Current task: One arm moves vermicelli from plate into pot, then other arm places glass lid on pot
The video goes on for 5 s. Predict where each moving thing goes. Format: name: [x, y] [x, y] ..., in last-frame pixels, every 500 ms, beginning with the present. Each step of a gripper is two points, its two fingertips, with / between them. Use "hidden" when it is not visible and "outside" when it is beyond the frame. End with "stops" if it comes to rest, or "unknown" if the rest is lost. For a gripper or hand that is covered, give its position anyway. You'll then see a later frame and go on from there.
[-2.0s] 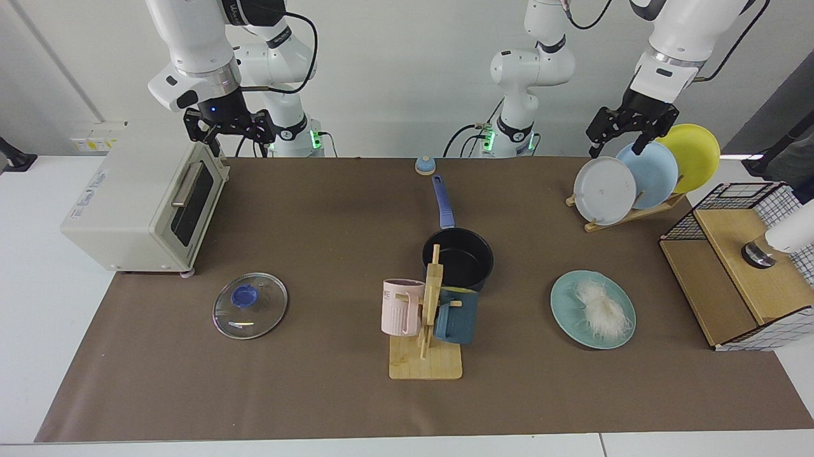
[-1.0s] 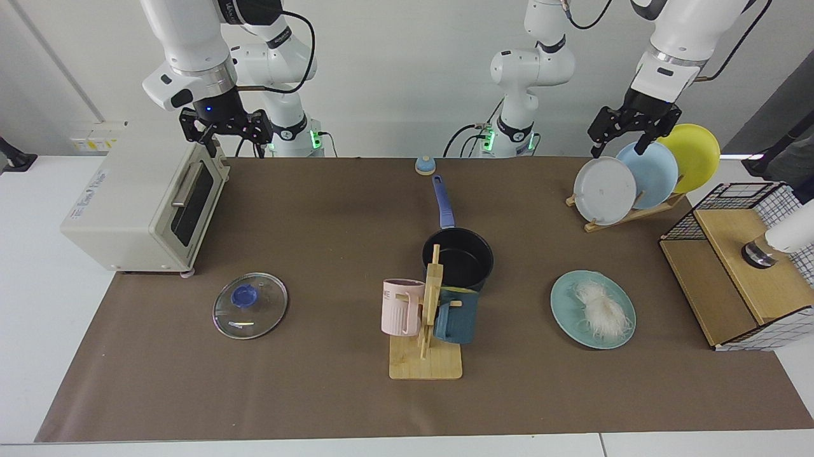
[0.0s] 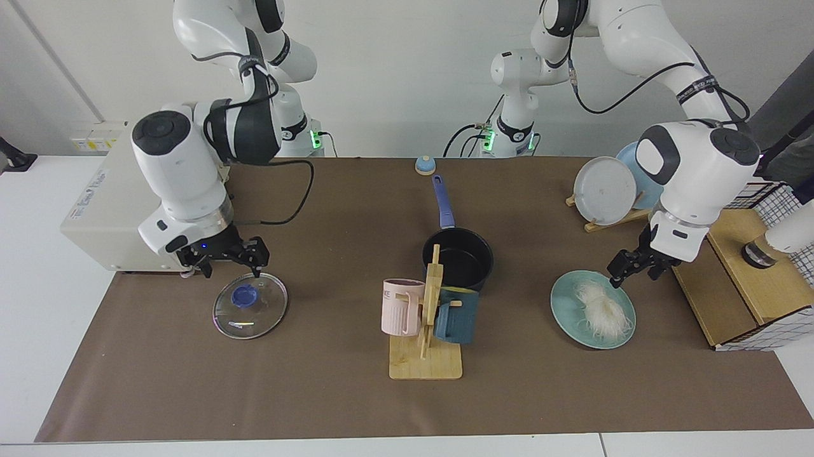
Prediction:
white vermicelli bundle: [602, 311] [603, 312] [604, 310] [603, 293] [581, 263] [507, 243] [466, 260] [461, 268] stops
glass lid with blue knob: [249, 305] [249, 305] [249, 305] [249, 305] [249, 305] [246, 301] [238, 279] [232, 233] [247, 216] [368, 200] [434, 232]
robot's left gripper: [614, 283]/[650, 276] [592, 320]/[627, 314] [586, 326]/[619, 320] [592, 305]/[610, 302] [578, 269]/[595, 266] [488, 242]/[505, 240] [452, 261]/[467, 259] [450, 271]/[464, 269] [478, 240]/[513, 232] [540, 170]/[580, 164] [581, 166]/[621, 162]
robot's right gripper: [212, 272]/[257, 272] [219, 300]/[258, 301] [226, 301]/[264, 301] [226, 301]/[263, 301] [226, 302]/[263, 302] [237, 306]/[254, 305] [231, 282]/[250, 282] [222, 234]/[243, 234] [236, 218]/[257, 217] [362, 197]/[381, 197] [435, 237]/[452, 238]

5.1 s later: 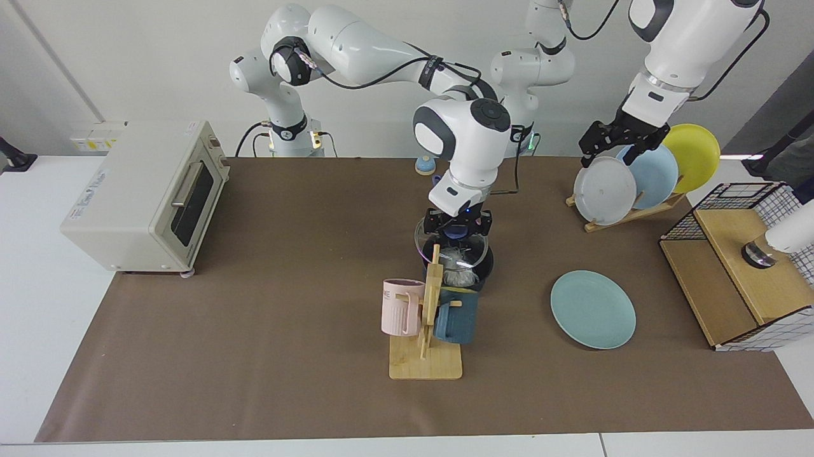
glass lid with blue knob: [452, 241] [459, 254] stops
robot's left gripper: [585, 165]/[624, 163] [594, 174]/[632, 170] stops
robot's right gripper: [443, 242]/[460, 243] [452, 256]/[468, 256] [453, 258]/[469, 258] [452, 257]/[469, 257] [441, 253]/[478, 253] [398, 236]/[441, 239] [286, 211]/[332, 217] [211, 193]/[256, 197] [196, 199]/[239, 203] stops

